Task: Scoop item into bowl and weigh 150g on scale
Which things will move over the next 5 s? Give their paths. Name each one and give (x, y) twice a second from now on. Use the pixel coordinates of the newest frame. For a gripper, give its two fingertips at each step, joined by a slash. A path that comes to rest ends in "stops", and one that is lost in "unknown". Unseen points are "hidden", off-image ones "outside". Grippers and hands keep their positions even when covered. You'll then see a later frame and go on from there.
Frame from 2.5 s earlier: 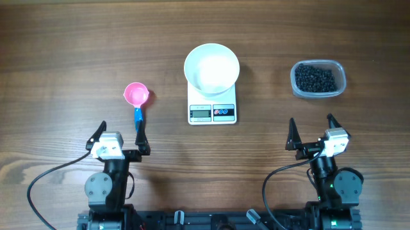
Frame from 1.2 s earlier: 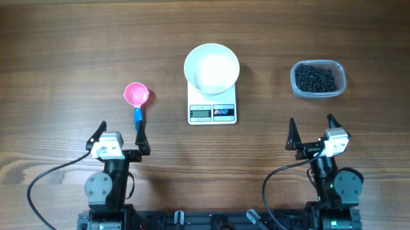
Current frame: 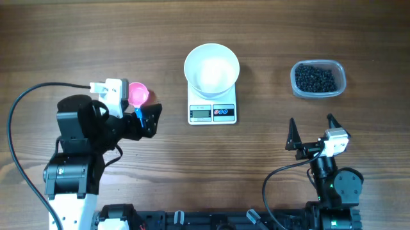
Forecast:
pink scoop with blue handle: (137, 102) (137, 102) (137, 101) (138, 101) (141, 97) (146, 86) (152, 75) (164, 60) (192, 50) (207, 58) (209, 59)
robot's left gripper: (128, 101)/(160, 105) (118, 127)/(145, 112) (128, 123)/(150, 113) (136, 117)/(150, 112) (141, 116)/(147, 114) (148, 118)/(149, 118) (173, 101)/(174, 101) (185, 76)/(185, 76) (220, 56)/(220, 56) (234, 72)/(234, 73) (237, 73)/(237, 74)
robot's right gripper: (292, 119)/(327, 115) (292, 119)/(327, 115) (292, 119)/(327, 115) (292, 119)/(327, 115) (292, 119)/(327, 115) (292, 119)/(327, 115) (282, 123)/(298, 120) (297, 119)/(293, 111) (236, 101)/(232, 97) (239, 88)/(236, 86) (238, 87)/(236, 86)

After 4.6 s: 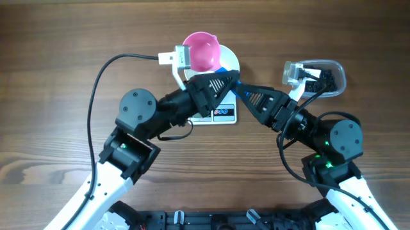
pink scoop with blue handle: (209, 59) (209, 59) (227, 55) (250, 51) (287, 55) (287, 54) (289, 44) (290, 36) (290, 32) stops
robot's left gripper: (236, 74)/(237, 74) (237, 73)/(237, 73) (233, 72)/(241, 74) (219, 86)/(240, 88) (159, 94)/(192, 89) (167, 115)/(197, 106) (183, 117)/(213, 112) (184, 117)/(214, 112) (187, 115)/(216, 111) stops
robot's right gripper: (239, 88)/(236, 86) (237, 87)/(236, 86) (236, 87)/(236, 87) (272, 68)/(273, 69) (297, 76)/(299, 76) (298, 75)/(300, 76) (300, 59)/(302, 60) (301, 55)/(303, 55) (302, 53)/(303, 53) stops

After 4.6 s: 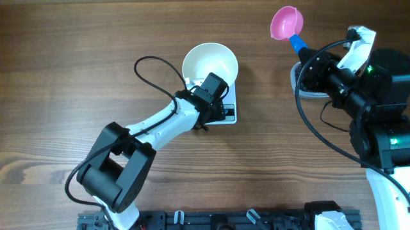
pink scoop with blue handle: (290, 31) (290, 31) (290, 31) (290, 34) (290, 37) stops
robot's left gripper: (187, 114)/(215, 110) (187, 114)/(215, 110) (188, 106)/(218, 102) (143, 97)/(171, 83) (150, 94)/(175, 79) (153, 91)/(179, 76) (154, 90)/(180, 76) (156, 89)/(182, 76) (146, 84)/(171, 69) (158, 86)/(183, 74) (165, 113)/(194, 104)

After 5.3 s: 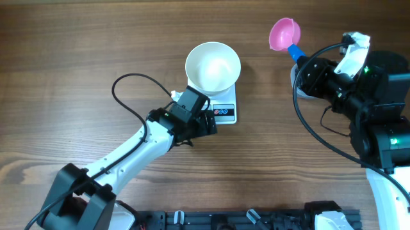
pink scoop with blue handle: (289, 41) (289, 40) (289, 40) (289, 40) (289, 40) (289, 40) (289, 40) (289, 40) (289, 41) (289, 42) (283, 49)
robot's left gripper: (182, 128)/(211, 123) (187, 117)/(214, 110) (186, 115)/(214, 107) (187, 117)/(215, 109) (188, 117)/(215, 109) (188, 117)/(215, 109) (189, 120)/(216, 113) (188, 118)/(216, 111) (187, 118)/(215, 111) (183, 118)/(212, 111) (169, 123)/(201, 123)

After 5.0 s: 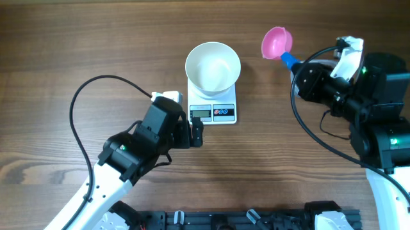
pink scoop with blue handle: (283, 49) (293, 32) (321, 8) (350, 8) (367, 6) (359, 1) (357, 1) (356, 2) (353, 2) stops
robot's left gripper: (169, 124)/(201, 124) (137, 121)/(171, 115) (137, 121)/(170, 115) (137, 121)/(170, 115) (137, 121)/(170, 115) (170, 93)/(200, 90) (204, 111)/(204, 111) (218, 110)/(218, 110) (215, 107)/(215, 107) (214, 109)/(215, 109) (215, 111)/(215, 111)
robot's right gripper: (294, 67)/(296, 67) (307, 56)/(309, 56) (328, 31)/(330, 32) (366, 31)/(369, 33) (355, 18)/(357, 19) (358, 19)/(361, 20) (357, 22)/(359, 23) (357, 22)/(359, 23) (353, 22)/(356, 23) stops

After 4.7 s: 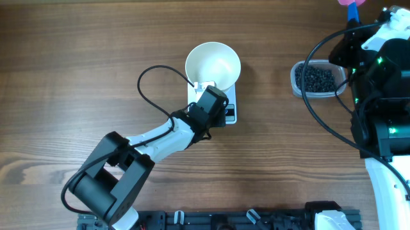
pink scoop with blue handle: (352, 2) (352, 2) (352, 4) (355, 4) hidden hidden hidden (241, 44) (238, 51) stops
robot's left gripper: (215, 109)/(215, 109) (215, 112)/(215, 112) (197, 97)/(204, 97) (123, 112)/(153, 97) stops
robot's right gripper: (353, 22)/(355, 23) (353, 22)/(355, 23) (354, 23)/(356, 24) (352, 28)/(355, 29) outside outside (277, 34)/(279, 33) (254, 54)/(255, 53) (251, 58)/(253, 57) stops

